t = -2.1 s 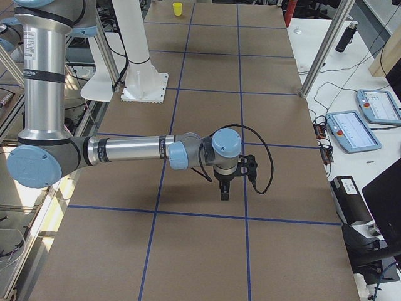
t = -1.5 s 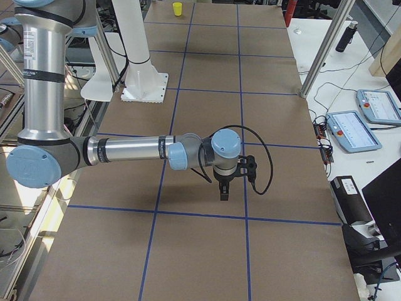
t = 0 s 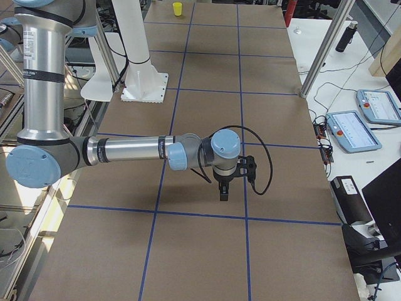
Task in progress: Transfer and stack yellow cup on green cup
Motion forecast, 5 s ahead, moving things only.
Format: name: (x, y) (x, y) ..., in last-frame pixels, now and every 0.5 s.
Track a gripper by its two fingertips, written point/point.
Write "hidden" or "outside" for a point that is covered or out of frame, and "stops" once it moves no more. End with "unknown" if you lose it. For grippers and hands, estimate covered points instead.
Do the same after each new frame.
robot's left gripper: outside outside outside/(201, 6) (183, 2)/(192, 8) (178, 7)/(188, 10) (173, 11)/(183, 12) (172, 9)/(182, 10) (173, 8)/(182, 9) (173, 6)/(182, 7) outside/(180, 0) outside
robot's right gripper: (223, 175)/(224, 196) (223, 175)/(223, 196) (220, 176)/(221, 197) (219, 177)/(220, 198) (215, 178)/(216, 199) (215, 178)/(216, 199) (213, 175)/(214, 196) (211, 174)/(213, 195) stops

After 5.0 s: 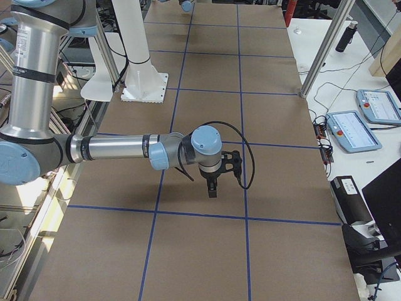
yellow cup: hidden hidden hidden hidden (249, 10) (239, 26) (233, 36) hidden hidden hidden hidden
robot's left gripper: outside outside outside outside (253, 9)/(253, 14) (247, 27)/(244, 30) (230, 50)/(225, 51) (218, 66)/(212, 66) (210, 75)/(204, 74) stops
robot's right gripper: (212, 172)/(214, 193) (212, 171)/(213, 192) (213, 167)/(214, 188) (221, 158)/(224, 178) (226, 150)/(228, 169) (237, 123)/(241, 140) (241, 85)/(244, 100) (231, 68)/(233, 82) (226, 67)/(227, 80) (220, 66)/(221, 78) (216, 67)/(216, 78)

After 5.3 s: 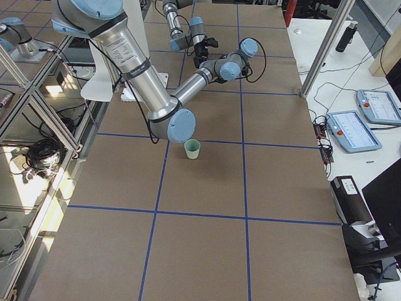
yellow cup: hidden hidden hidden hidden hidden (209, 78) (232, 88) (235, 102) (221, 118) (209, 129) (197, 135)
robot's left gripper: (209, 77)/(202, 76) (209, 77)/(202, 76) (209, 77)/(202, 76) (209, 77)/(202, 76) (209, 77)/(202, 76) (211, 74)/(202, 73) (218, 67)/(210, 67) (230, 52)/(225, 55) (240, 33)/(237, 36) (242, 27)/(240, 31) (242, 27)/(240, 31)
robot's right gripper: (216, 70)/(216, 81) (213, 72)/(213, 82) (209, 71)/(209, 81) (208, 74)/(208, 79) (207, 77)/(207, 79) (211, 81)/(211, 82) (235, 88)/(235, 88) (244, 108)/(245, 109) (225, 123)/(225, 124) (204, 134)/(204, 135) (198, 139)/(198, 139)

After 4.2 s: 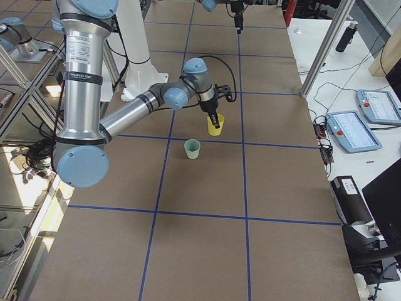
yellow cup: (216, 125) (204, 132) (196, 137) (194, 141) (193, 145) (192, 146) (192, 146) (192, 146) (192, 146) hidden hidden
robot's left gripper: (241, 29)/(239, 33) (242, 27)/(240, 31) (242, 27)/(240, 31) (243, 27)/(240, 31) (245, 24)/(242, 28) (254, 1)/(249, 8) outside outside outside outside outside
robot's right gripper: (215, 129)/(215, 129) (200, 136)/(200, 136) (198, 141)/(198, 142) (197, 143)/(197, 144) (196, 139)/(197, 148) (211, 147)/(216, 162) (220, 160)/(226, 177) (218, 181)/(222, 200) (222, 184)/(224, 204) (225, 179)/(224, 201) (225, 181)/(223, 203)

